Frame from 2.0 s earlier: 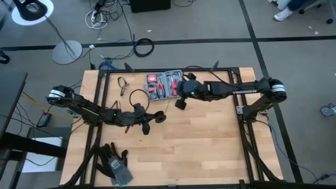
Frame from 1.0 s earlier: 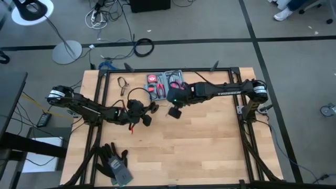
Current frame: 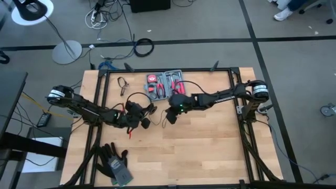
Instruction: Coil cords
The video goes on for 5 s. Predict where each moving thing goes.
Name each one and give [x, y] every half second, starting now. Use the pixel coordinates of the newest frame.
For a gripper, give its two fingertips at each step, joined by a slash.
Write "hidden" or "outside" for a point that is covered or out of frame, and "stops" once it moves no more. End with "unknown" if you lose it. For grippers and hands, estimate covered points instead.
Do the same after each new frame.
black wire spool: [152, 109] [155, 109] [156, 112] [151, 108] [151, 103] [153, 98] [157, 99] [162, 98] [163, 99] [163, 103] [163, 105]
thin brown wire: [159, 119] [167, 110] [166, 107] [164, 107] [159, 105] [158, 105] [160, 106] [162, 113] [165, 111] [169, 119] [172, 124]
robot's left gripper: [148, 109]/[148, 109] [151, 109]/[151, 109] [152, 111]/[152, 111] [148, 108]/[148, 108] [147, 106]/[147, 106] [149, 98]/[149, 98] [154, 100]/[154, 100] [159, 99]/[159, 99] [159, 99]/[159, 99] [158, 103]/[158, 103] [159, 105]/[159, 105]
robot's right gripper: [166, 112]/[166, 112] [173, 101]/[173, 101] [172, 90]/[172, 90] [164, 94]/[164, 94] [158, 90]/[158, 90] [156, 100]/[156, 100] [157, 97]/[157, 97] [165, 101]/[165, 101] [168, 103]/[168, 103] [178, 113]/[178, 113] [188, 123]/[189, 121]

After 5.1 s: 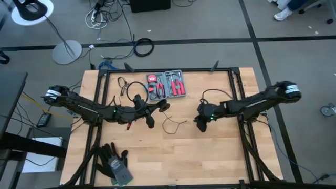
black wire spool: [163, 106] [163, 106] [164, 104] [164, 104] [164, 104] [165, 106] [166, 108] [166, 103] [168, 100] [168, 101] [164, 99]
thin brown wire: [172, 124] [172, 124] [171, 123] [171, 122] [171, 121] [172, 116] [173, 110] [166, 110] [168, 112] [171, 112] [170, 114]
robot's left gripper: [159, 105]/[159, 105] [159, 105]/[159, 105] [159, 103]/[159, 103] [159, 103]/[159, 103] [159, 103]/[159, 103] [160, 109]/[160, 109] [162, 107]/[162, 107] [161, 101]/[161, 101] [163, 98]/[163, 98] [164, 99]/[164, 99] [159, 99]/[159, 99]
robot's right gripper: [193, 122]/[194, 119] [189, 108]/[190, 106] [174, 120]/[175, 117] [174, 123]/[174, 120] [175, 119]/[175, 119] [187, 104]/[187, 104] [171, 98]/[171, 98] [160, 108]/[160, 108] [166, 108]/[166, 108] [176, 110]/[176, 110] [185, 117]/[185, 116]

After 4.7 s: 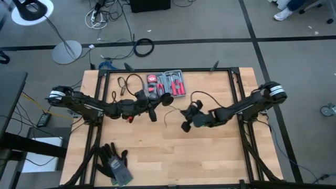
black wire spool: [166, 99] [162, 98] [162, 99] [163, 101] [163, 102] [163, 102] [161, 107] [159, 108] [160, 105] [161, 102] [162, 100]
thin brown wire: [172, 113] [169, 114] [171, 114] [171, 116] [172, 116] [171, 116] [170, 114] [167, 109] [163, 111] [159, 113] [164, 112]
robot's left gripper: [163, 99]/[163, 99] [158, 99]/[158, 99] [158, 99]/[158, 99] [158, 101]/[158, 101] [159, 102]/[159, 102] [159, 102]/[159, 102] [158, 107]/[158, 107] [155, 107]/[155, 107] [157, 104]/[157, 104] [157, 101]/[157, 101] [158, 100]/[158, 100]
robot's right gripper: [180, 112]/[180, 111] [188, 117]/[189, 116] [181, 117]/[181, 117] [175, 119]/[175, 116] [177, 118]/[177, 115] [177, 115]/[177, 115] [178, 111]/[178, 111] [168, 101]/[168, 101] [159, 102]/[159, 102] [158, 110]/[158, 109] [166, 117]/[167, 116]

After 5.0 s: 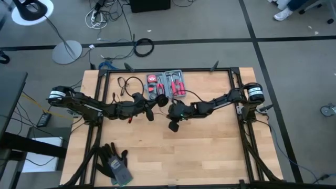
black wire spool: [162, 100] [163, 101] [163, 101] [163, 102] [163, 103] [163, 105] [163, 107] [167, 108] [173, 107] [175, 106] [170, 107]
thin brown wire: [164, 112] [162, 115] [161, 117] [159, 117] [161, 114] [166, 109] [171, 103] [174, 103] [175, 106] [175, 109] [175, 112]
robot's left gripper: [158, 100]/[158, 100] [159, 101]/[159, 101] [159, 101]/[159, 101] [160, 101]/[160, 101] [160, 101]/[160, 101] [160, 101]/[160, 101] [160, 106]/[160, 106] [160, 107]/[160, 107] [167, 107]/[167, 107] [171, 105]/[171, 105] [166, 107]/[166, 107]
robot's right gripper: [166, 117]/[167, 116] [176, 120]/[176, 119] [170, 117]/[171, 116] [161, 123]/[162, 119] [160, 125]/[160, 122] [163, 122]/[163, 122] [179, 107]/[179, 107] [174, 102]/[174, 102] [170, 105]/[170, 105] [170, 114]/[170, 114] [174, 113]/[174, 113]

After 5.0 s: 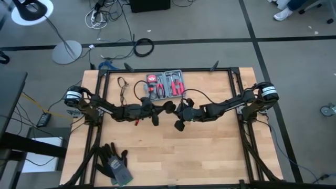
robot's left gripper: [166, 107]/[166, 107] [162, 107]/[162, 107] [161, 108]/[161, 108] [161, 108]/[161, 108] [161, 108]/[161, 108] [161, 108]/[161, 108] [161, 108]/[161, 108] [161, 112]/[161, 112] [165, 109]/[165, 109] stops
robot's right gripper: [174, 113]/[174, 113] [178, 112]/[178, 112] [182, 117]/[184, 115] [184, 122]/[186, 120] [173, 124]/[175, 122] [173, 120]/[174, 118] [173, 118]/[173, 118] [174, 111]/[174, 111] [166, 110]/[166, 110] [165, 117]/[165, 117] [167, 120]/[167, 120]

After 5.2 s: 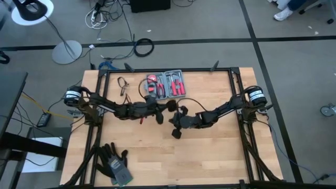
black wire spool: [172, 106] [171, 108] [167, 113] [165, 115] [163, 114] [158, 112] stops
thin brown wire: [171, 114] [176, 115] [178, 115] [178, 118] [176, 118] [170, 118] stops
robot's left gripper: [168, 106]/[168, 106] [167, 107]/[167, 107] [164, 112]/[164, 112] [162, 114]/[163, 115] [159, 111]/[161, 113] [151, 103]/[153, 105] [151, 103]/[153, 105] [151, 103]/[153, 106] [151, 108]/[151, 108] [150, 120]/[150, 120] [150, 118]/[150, 118]
robot's right gripper: [168, 121]/[169, 120] [175, 125]/[176, 123] [181, 124]/[182, 123] [183, 119]/[184, 117] [184, 119]/[184, 117] [187, 119]/[188, 118] [190, 119]/[191, 118] [191, 119]/[192, 118] [188, 119]/[189, 118] [176, 116]/[176, 116] [162, 112]/[162, 112]

